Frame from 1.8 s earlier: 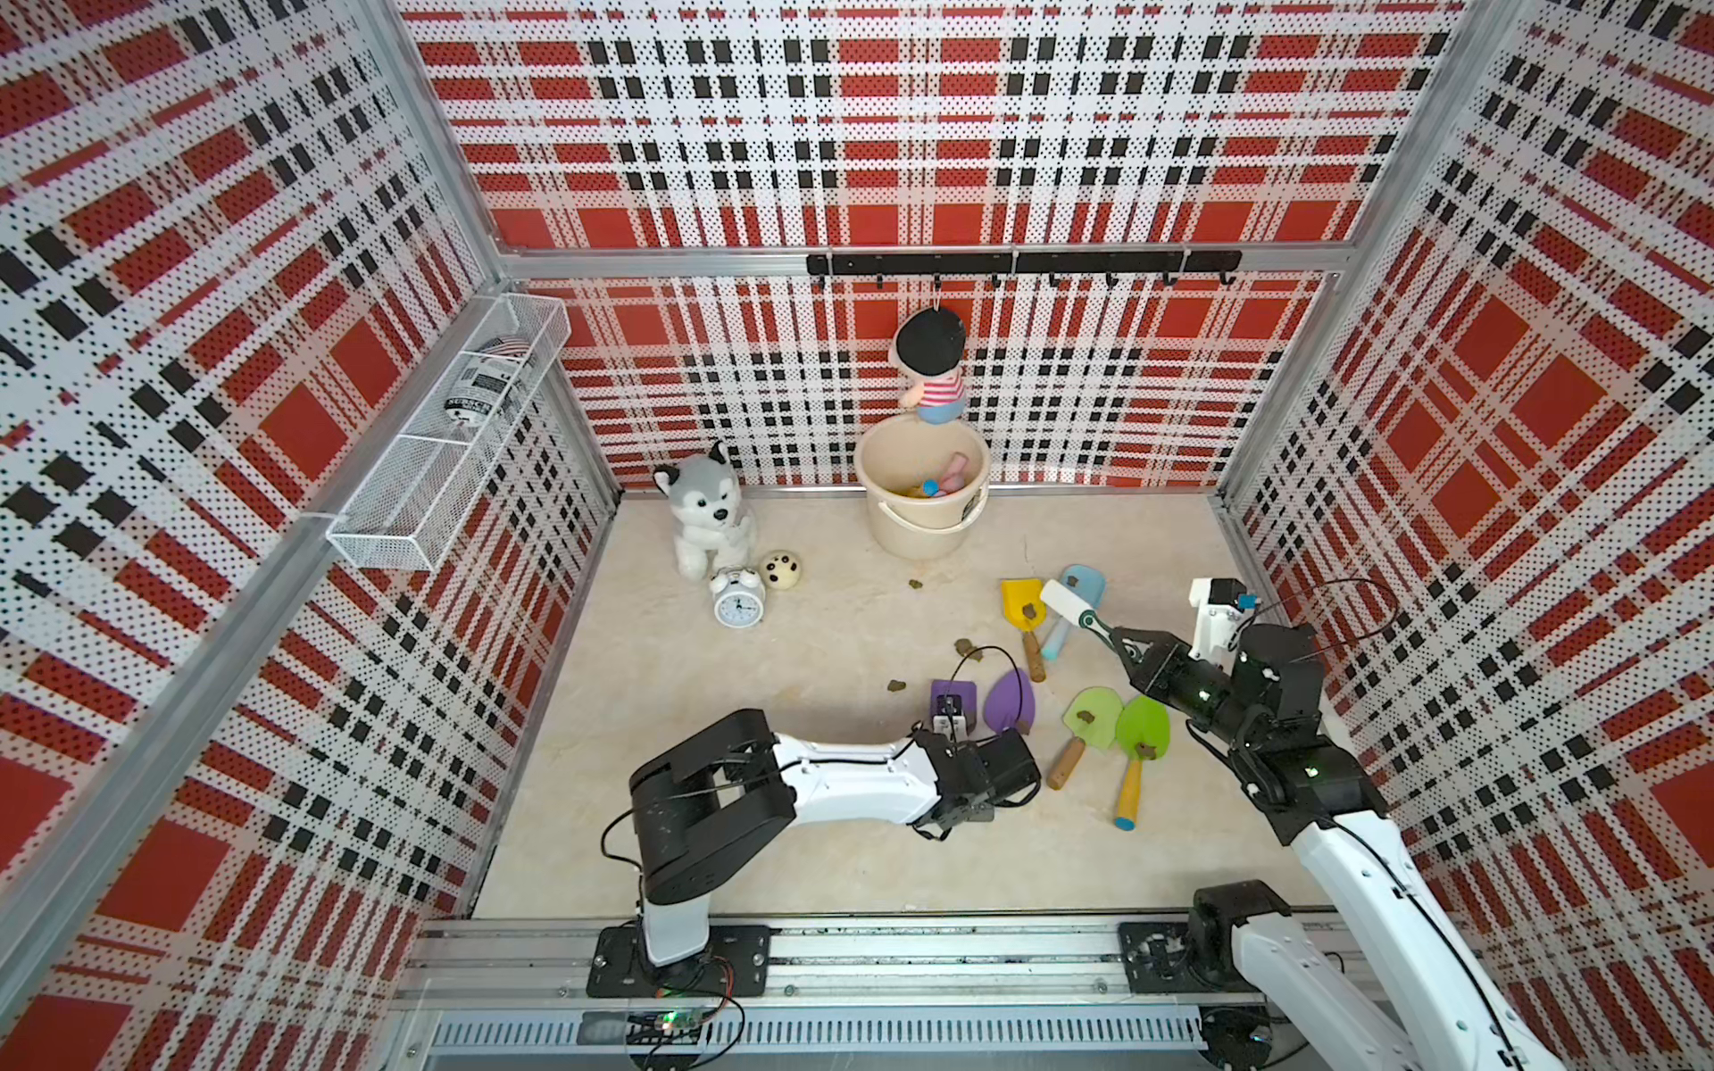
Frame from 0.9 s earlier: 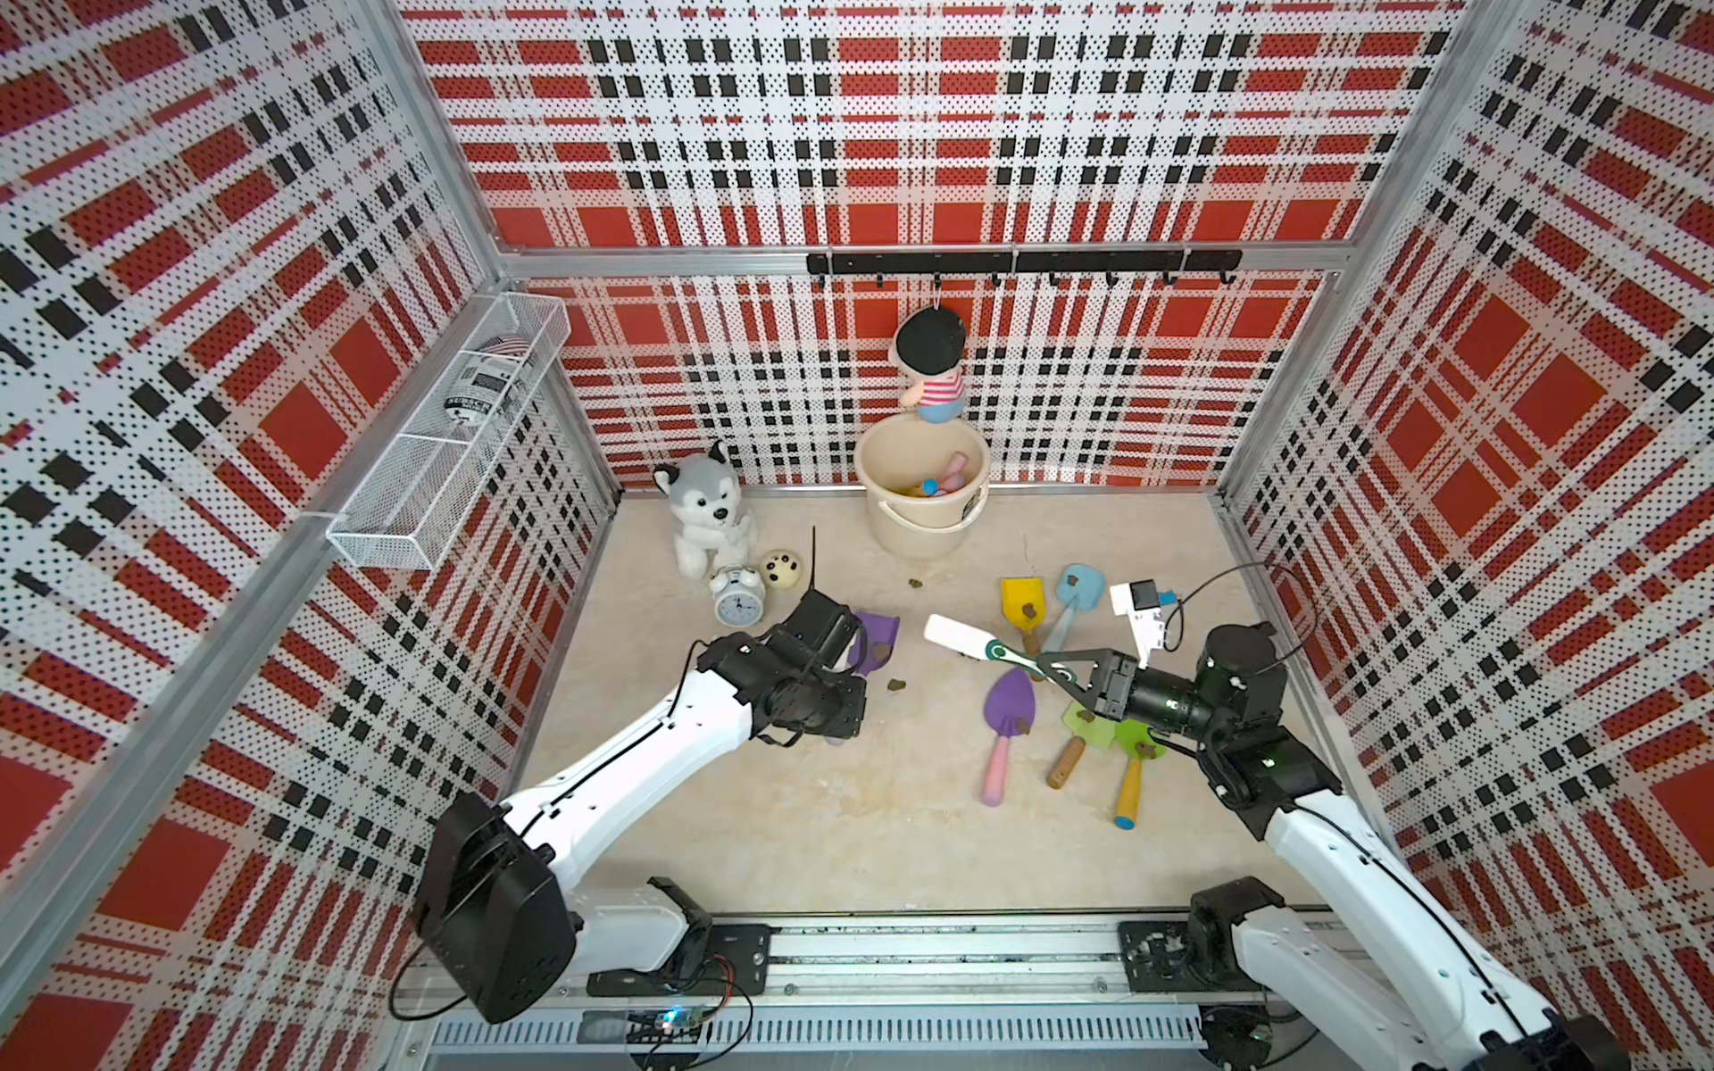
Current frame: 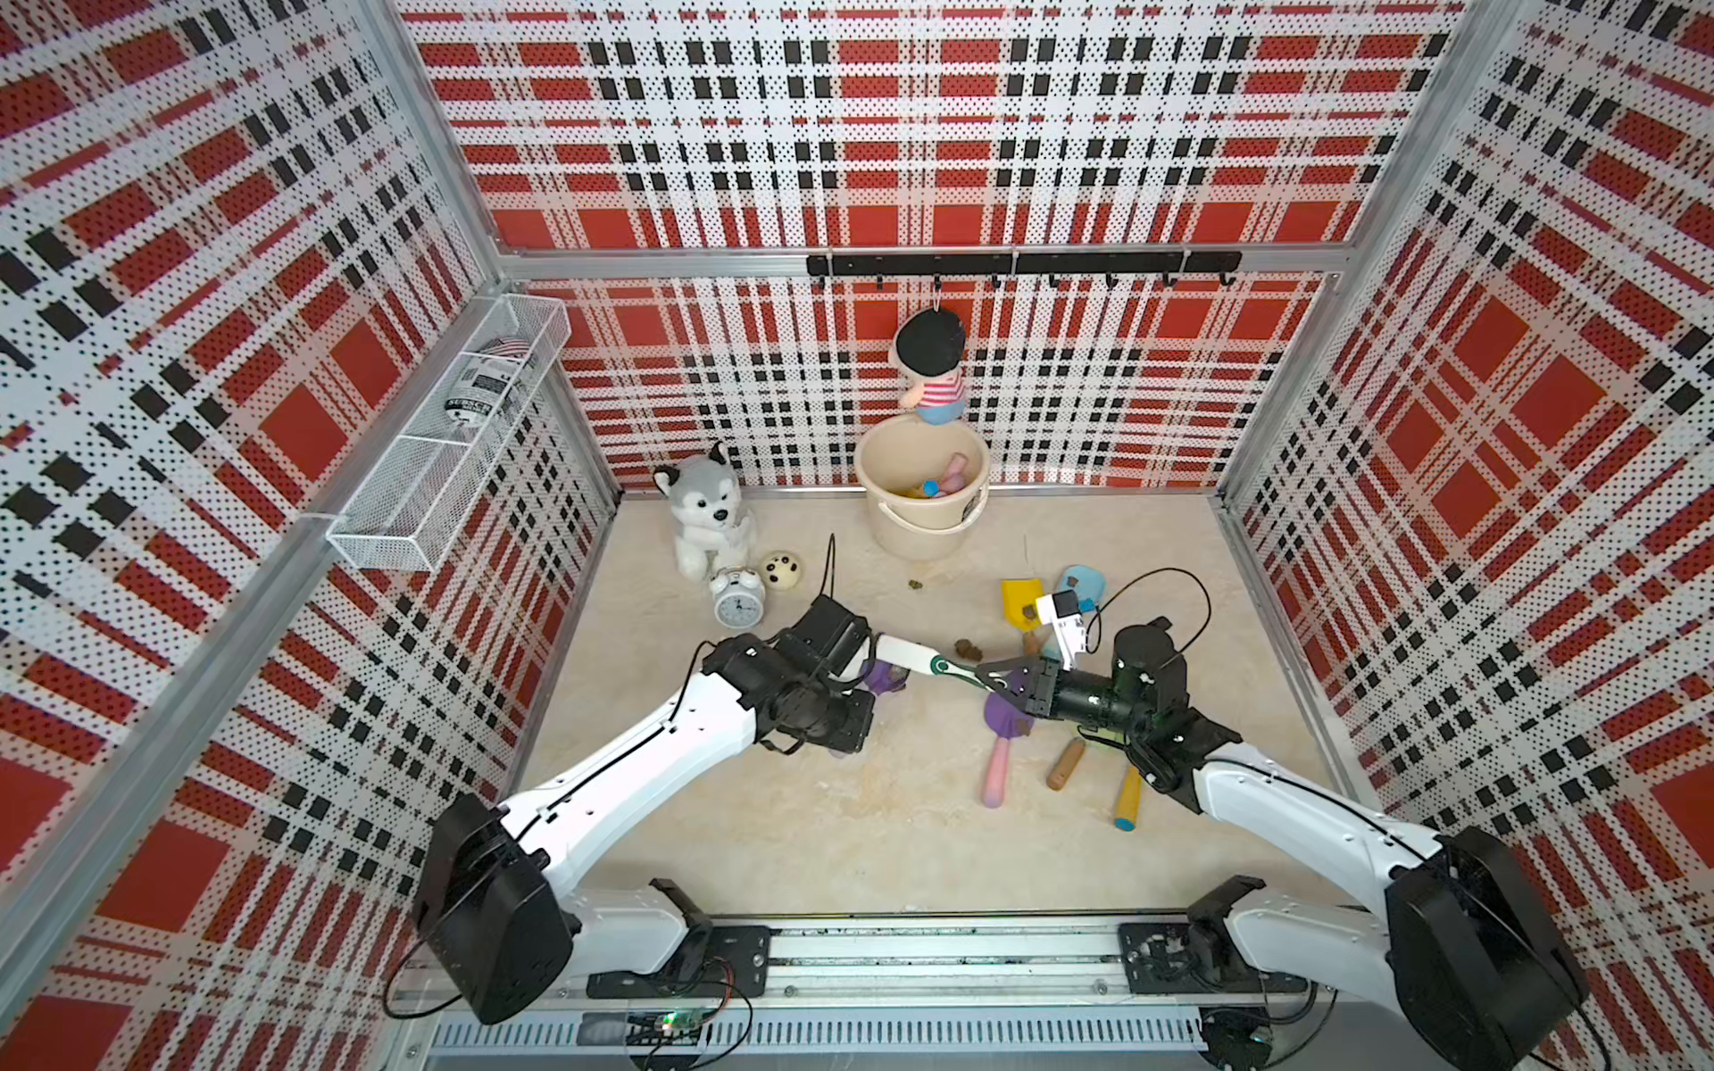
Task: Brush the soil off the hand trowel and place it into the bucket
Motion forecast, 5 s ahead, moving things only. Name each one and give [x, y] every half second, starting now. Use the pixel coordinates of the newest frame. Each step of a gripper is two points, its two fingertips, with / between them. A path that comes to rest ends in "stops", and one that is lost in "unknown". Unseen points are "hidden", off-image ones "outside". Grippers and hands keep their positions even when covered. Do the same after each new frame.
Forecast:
purple square trowel with pink handle: [878, 675] [884, 678] [890, 682] [895, 675] [896, 673] [908, 652] [920, 641] [921, 649] [919, 652] [919, 650] [923, 635]
white and green brush: [940, 664] [949, 662] [958, 659] [949, 669] [948, 668] [992, 637] [995, 649] [958, 693] [988, 674] [976, 681] [992, 651]
robot's left gripper: [847, 727]/[865, 732] [850, 729]/[867, 734] [851, 730]/[869, 735] [854, 726]/[872, 732] [859, 720]/[877, 725] [867, 716]/[884, 721] [878, 689]/[896, 693] [880, 703]/[897, 707] stops
robot's right gripper: [979, 669]/[982, 670] [976, 683]/[979, 683] [981, 682]/[984, 683] [1001, 664]/[1005, 665] [981, 678]/[985, 678] [1037, 639]/[1043, 635] [1020, 703]/[1024, 692] [985, 724]/[986, 714] [1019, 691]/[1020, 682] [988, 727]/[988, 717] [1012, 692]/[1013, 683]

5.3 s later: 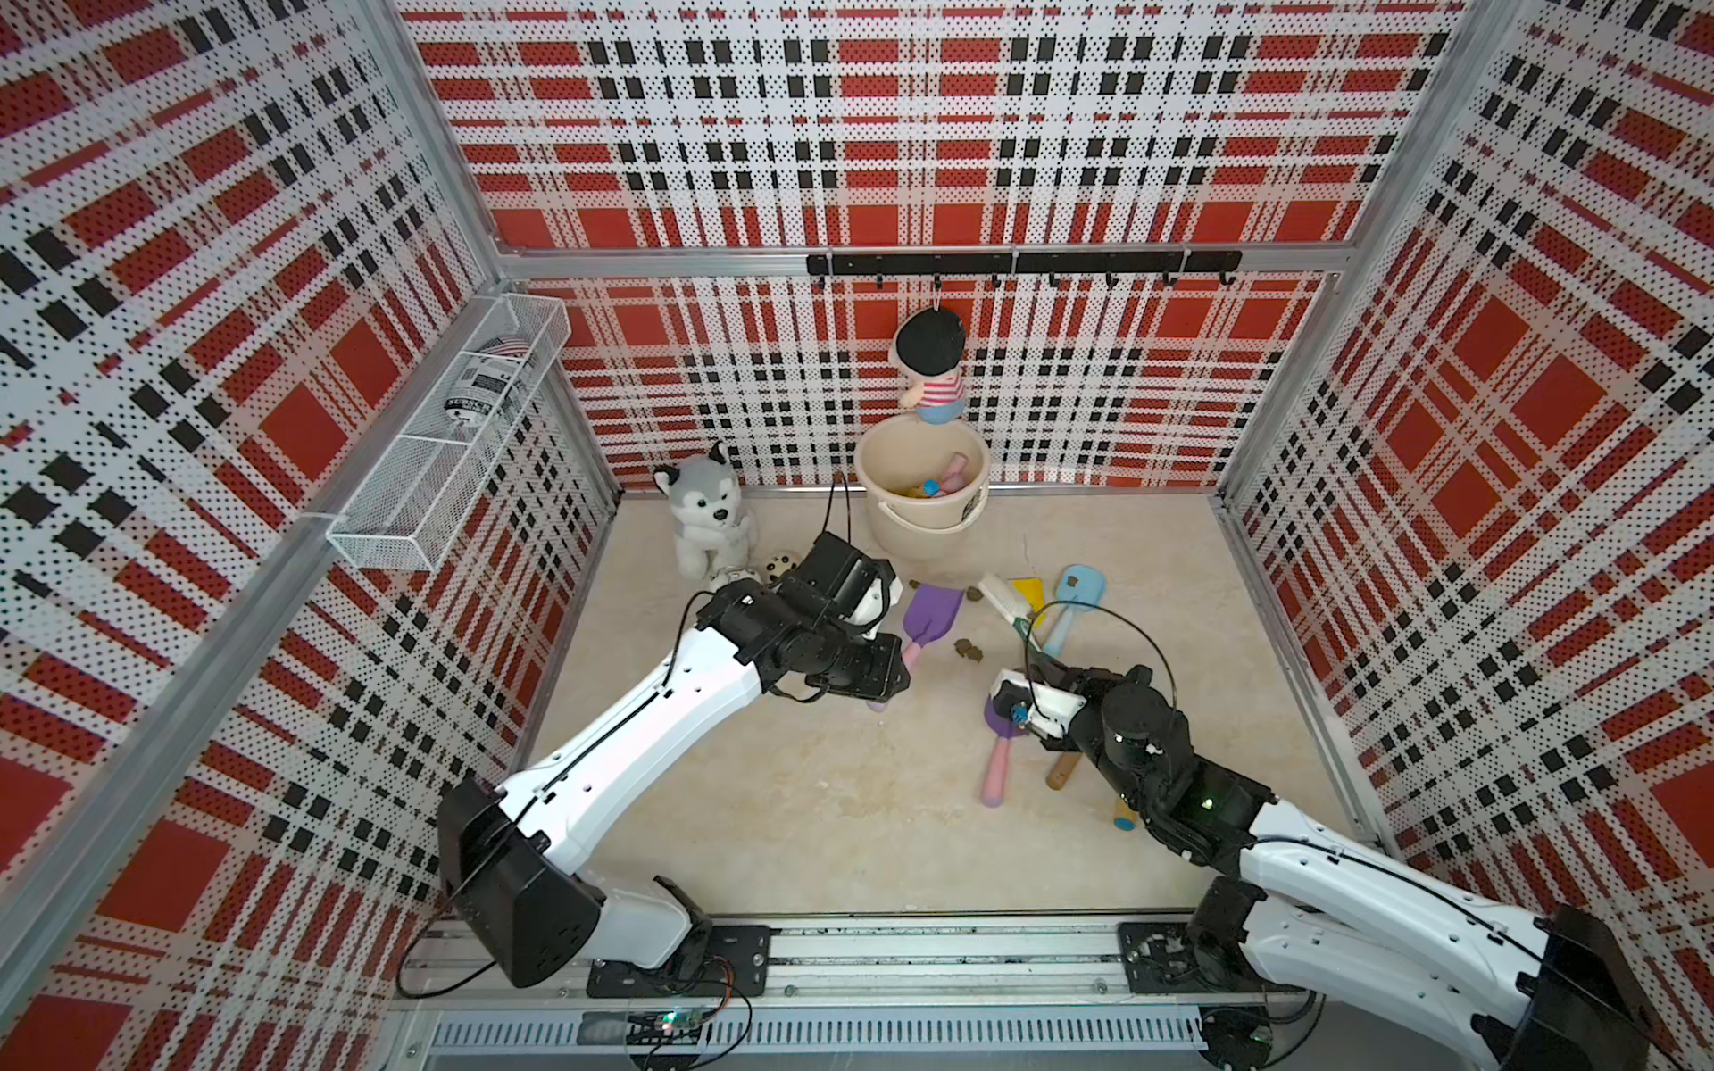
purple square trowel with pink handle: [927, 624] [923, 505] [923, 454] [934, 454] [932, 469] stops
white and green brush: [1018, 619] [1051, 584] [1045, 589] [1047, 593] [1057, 594] [1063, 592] [1071, 596] [1099, 602] [1121, 612] [1144, 621] [1152, 624]
robot's left gripper: [889, 680]/[906, 683] [933, 530]/[943, 518] [949, 469]/[951, 451] [960, 459]/[959, 442] [948, 474]/[947, 458] [948, 471]/[948, 436] [932, 445]/[945, 411] [993, 584]/[1024, 569] [1017, 641]/[1047, 633] [1012, 651]/[1038, 648] [1011, 652]/[1037, 651]
robot's right gripper: [1036, 663]/[1042, 654] [1072, 601]/[1083, 599] [1054, 606]/[1064, 605] [1068, 614]/[1078, 614] [1076, 615]/[1086, 614] [1083, 616]/[1093, 616] [1081, 616]/[1091, 616] [1125, 620]/[1134, 623] [1161, 638]/[1171, 641] stops

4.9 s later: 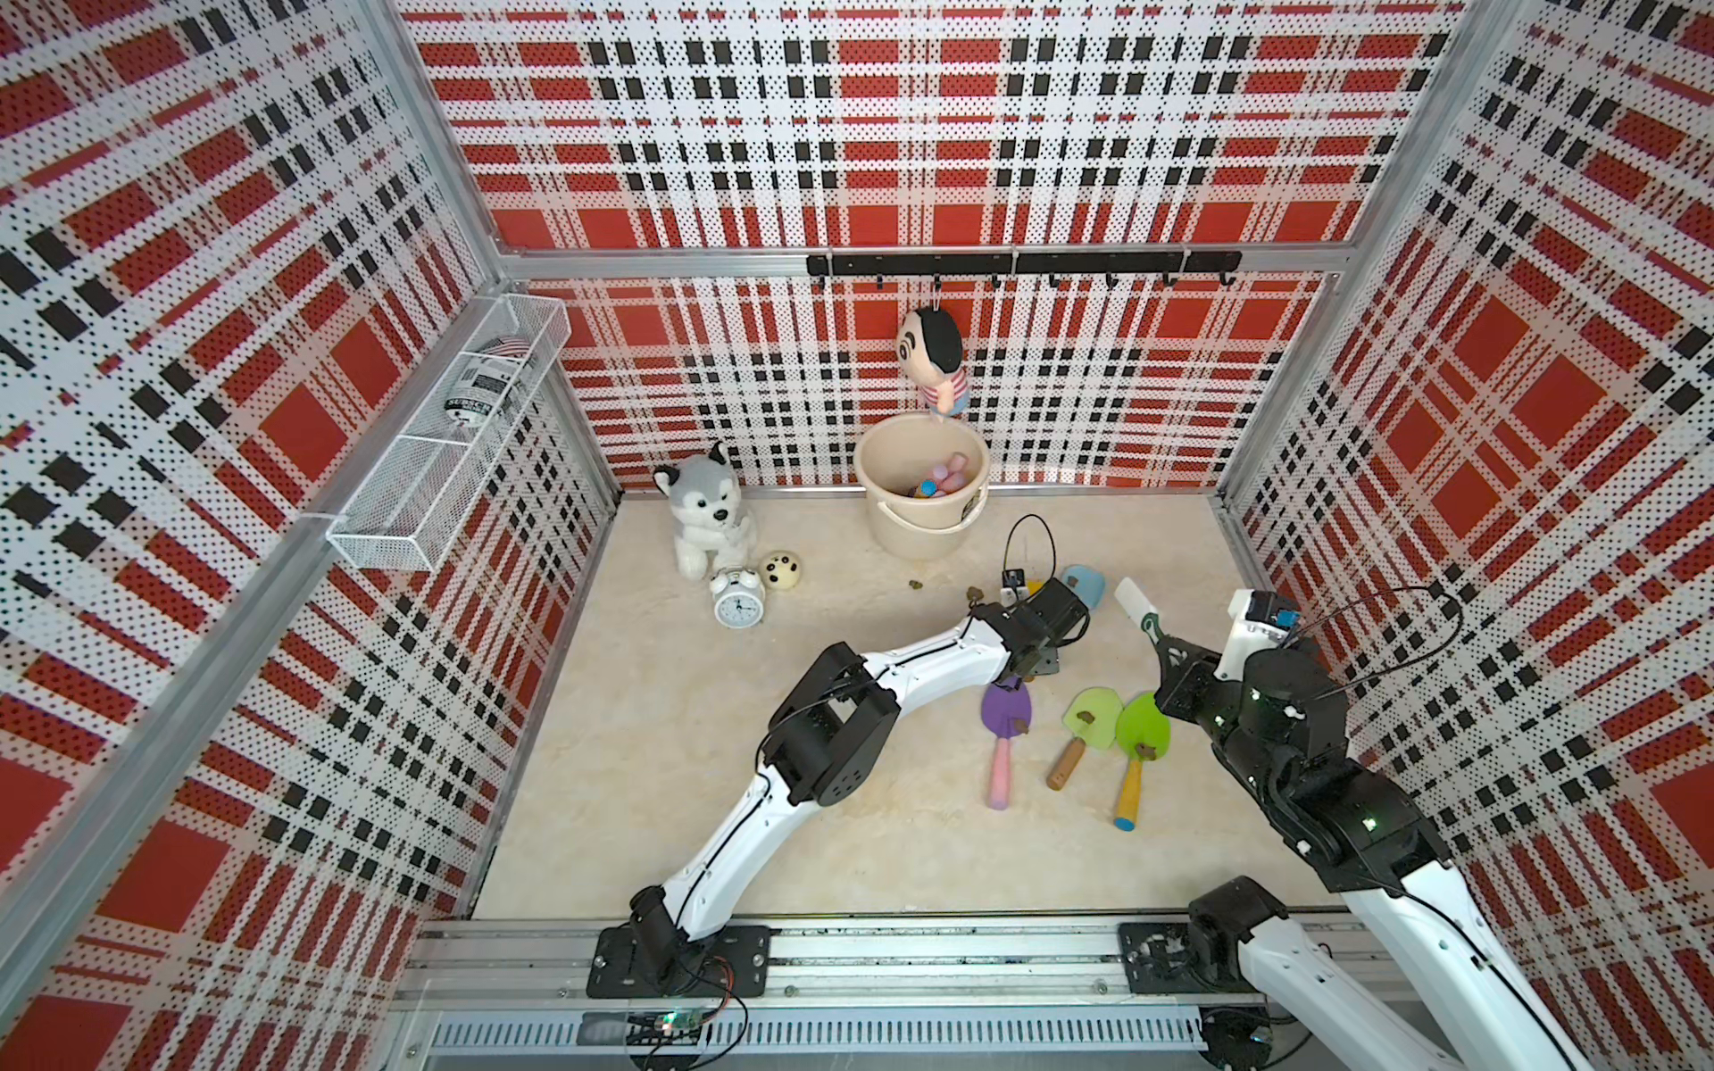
yellow trowel with wooden handle: [1026, 619] [1026, 619] hidden hidden [903, 616] [899, 625] [896, 638] stops
white and green brush: [1152, 624] [1152, 624] [1122, 623] [1049, 621] [976, 619] [951, 629] [952, 626] [957, 624] [962, 631] [994, 621] [978, 667]
robot's left gripper: [1010, 653]/[1037, 651] [1013, 652]/[1032, 652] [1010, 648]/[1024, 648] [972, 620]/[988, 621] [881, 660]/[898, 663] [866, 672]/[882, 675] [864, 686]/[880, 688] stops
robot's right gripper: [1164, 640]/[1174, 644] [1164, 640]/[1174, 644] [1163, 641]/[1173, 644] [1134, 616]/[1141, 619] [1024, 622]/[1027, 623] [986, 639]/[988, 641] [994, 633]/[997, 635] [981, 642]/[984, 643] [997, 636]/[1001, 638] [1041, 615]/[1048, 613] [983, 715]/[986, 703]

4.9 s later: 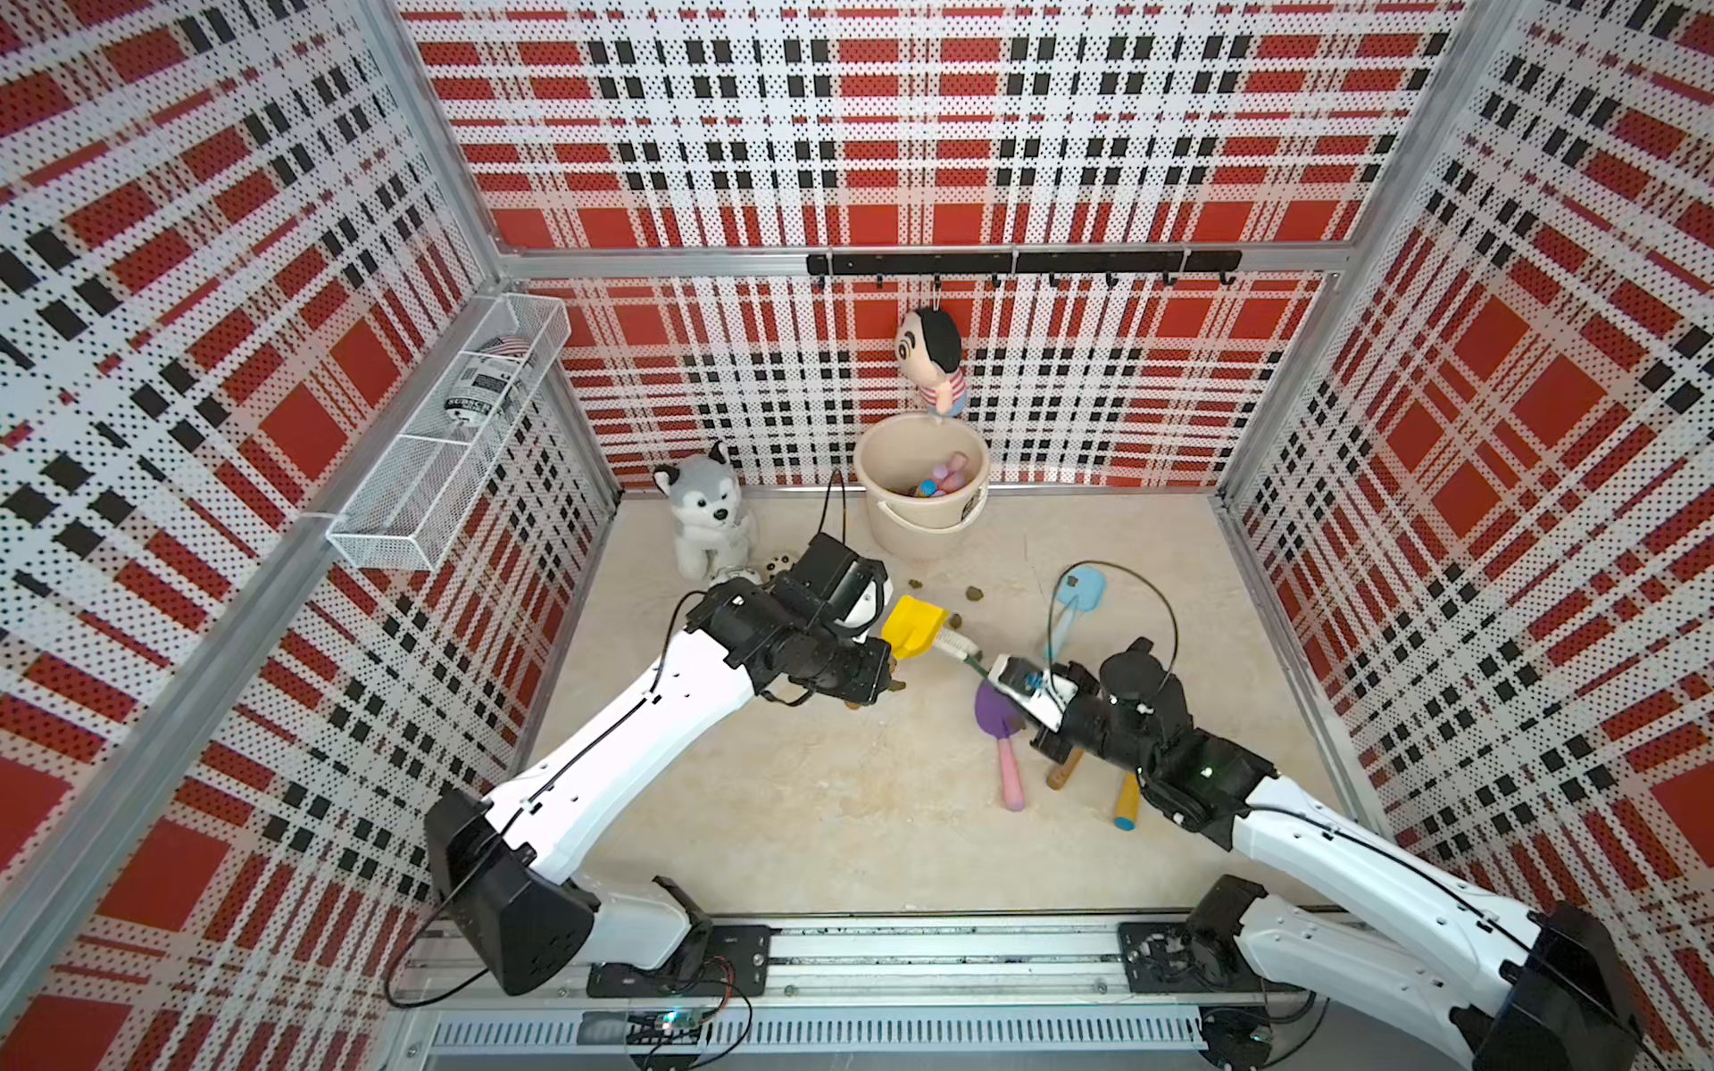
yellow trowel with wooden handle: [903, 640] [903, 650] [903, 660] [900, 656] [902, 653] [908, 646] [913, 638] [925, 623] [932, 585] [935, 502] [937, 446]
white and green brush: [980, 664] [971, 674] [984, 642] [953, 695] [951, 689] [956, 662] [962, 634] [969, 626] [1048, 585] [1095, 576] [1109, 591]
robot's left gripper: [870, 680]/[886, 684] [866, 698]/[883, 702] [870, 703]/[887, 707] [867, 700]/[883, 703] [870, 695]/[886, 699] [868, 695]/[884, 699] [886, 680]/[902, 684] [897, 666]/[913, 669] [898, 657]/[914, 659] [939, 550]/[953, 542] [960, 479]/[963, 463]
robot's right gripper: [996, 690]/[1002, 680] [969, 733]/[968, 724] [1005, 684]/[1007, 676] [982, 729]/[983, 720] [976, 723]/[976, 714] [1016, 679]/[1020, 670] [1016, 613]/[1024, 608] [1001, 640]/[1006, 639] [1057, 602]/[1062, 604] [1122, 603]/[1129, 606] [1131, 612]/[1139, 615]

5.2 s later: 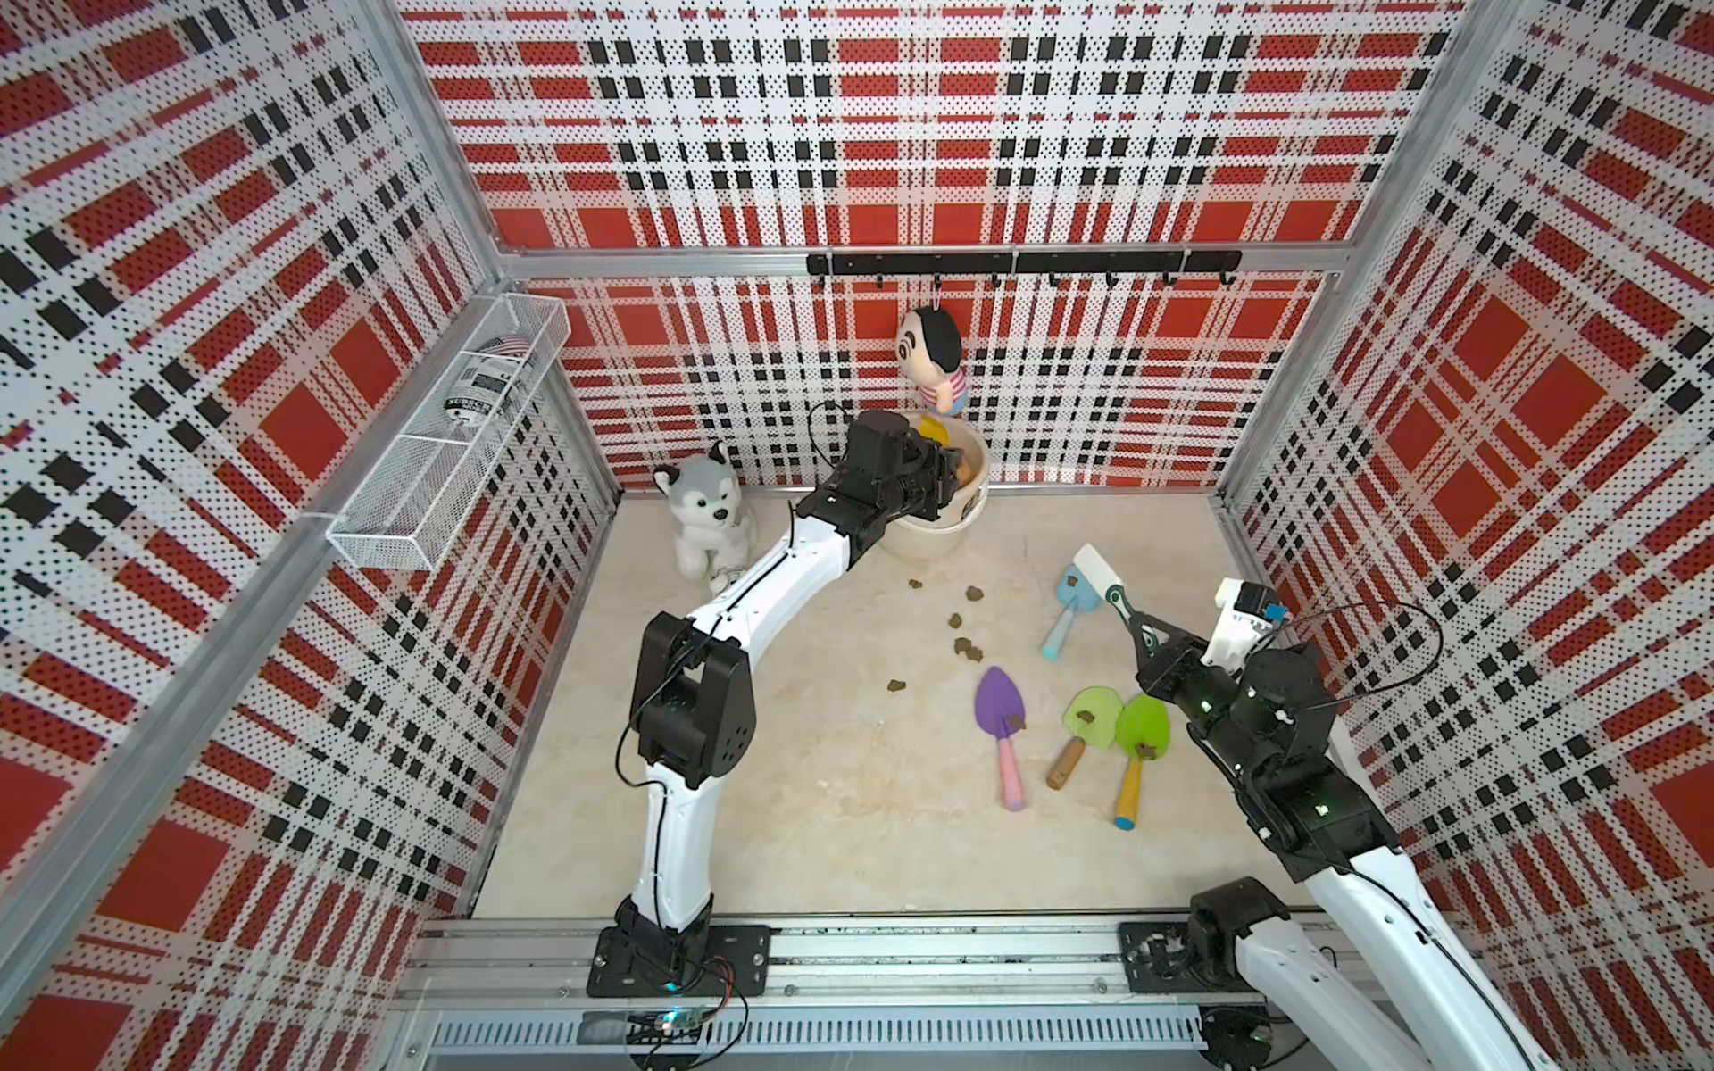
yellow trowel with wooden handle: [940, 447] [935, 461] [930, 469] [926, 477] hidden [921, 482] stops
light blue trowel: [1071, 605] [1071, 605] [1071, 605] [1071, 605] [1071, 605] [1071, 605] [1071, 605] [1071, 606] [1071, 607] [1065, 608] [1020, 607]
white and green brush: [1117, 594] [1119, 597] [1118, 598] [1117, 599] [1121, 600] [1140, 611] [1154, 625] [1156, 627] [1155, 627] [1144, 623] [1088, 607]
robot's left gripper: [959, 466]/[960, 451] [957, 469]/[955, 454] [937, 454]/[932, 426] [928, 456]/[929, 423] [968, 502]/[995, 482] [1029, 589]/[1067, 589] [1048, 601]/[1086, 606] [1047, 637]/[1079, 645] [1049, 647]/[1064, 651] [1049, 644]/[1065, 648] [994, 643]/[1011, 649]
robot's right gripper: [1137, 617]/[1144, 620] [1141, 621]/[1148, 624] [1145, 622]/[1152, 625] [1145, 623]/[1153, 627] [1141, 619]/[1149, 623] [1161, 635]/[1169, 639] [1175, 651]/[1183, 654] [1176, 651]/[1184, 654] [1175, 651]/[1184, 654] [1161, 651]/[1169, 655] [1131, 625]/[1137, 628]

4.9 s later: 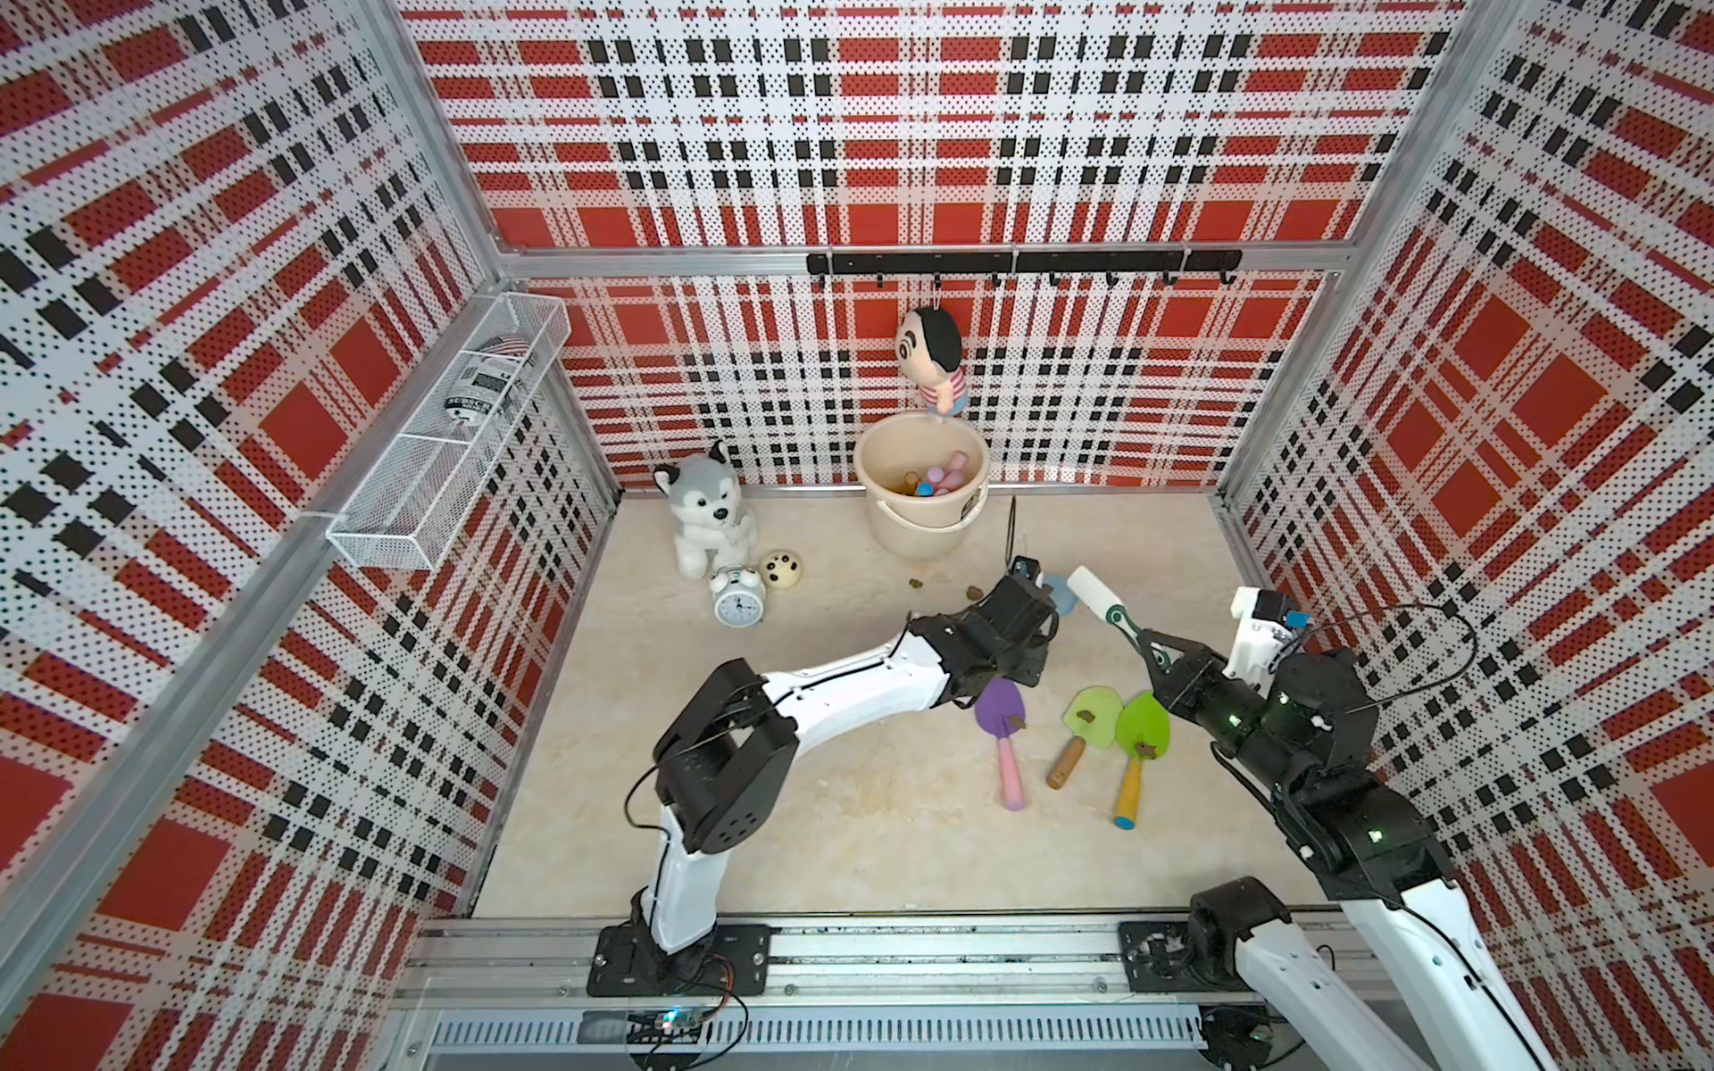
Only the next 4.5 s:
light blue trowel: [1047, 610] [945, 597] [929, 593] [924, 595] [924, 600] [924, 605] [913, 583] [916, 587] stops
white and green brush: [1114, 613] [1018, 589] [980, 595] [976, 595] [984, 592] [993, 589] [1040, 571] [1006, 605] [964, 642] [1000, 615]
robot's left gripper: [1015, 639]/[1032, 644] [914, 646]/[933, 652] [891, 644]/[910, 649] [890, 645]/[910, 651] [891, 649]/[910, 655] [891, 649]/[911, 655] [881, 642]/[900, 646] [869, 598]/[887, 600] [874, 629]/[892, 634] [869, 633]/[888, 638]
robot's right gripper: [1141, 635]/[1148, 639] [1058, 606]/[1062, 608] [1009, 611]/[1011, 613] [1034, 600]/[1036, 602] [1012, 608]/[1014, 610] [1031, 600]/[1034, 603] [1066, 592]/[1072, 593] [999, 674]/[1004, 664] [987, 677]/[988, 668] [1018, 644]/[1020, 635]

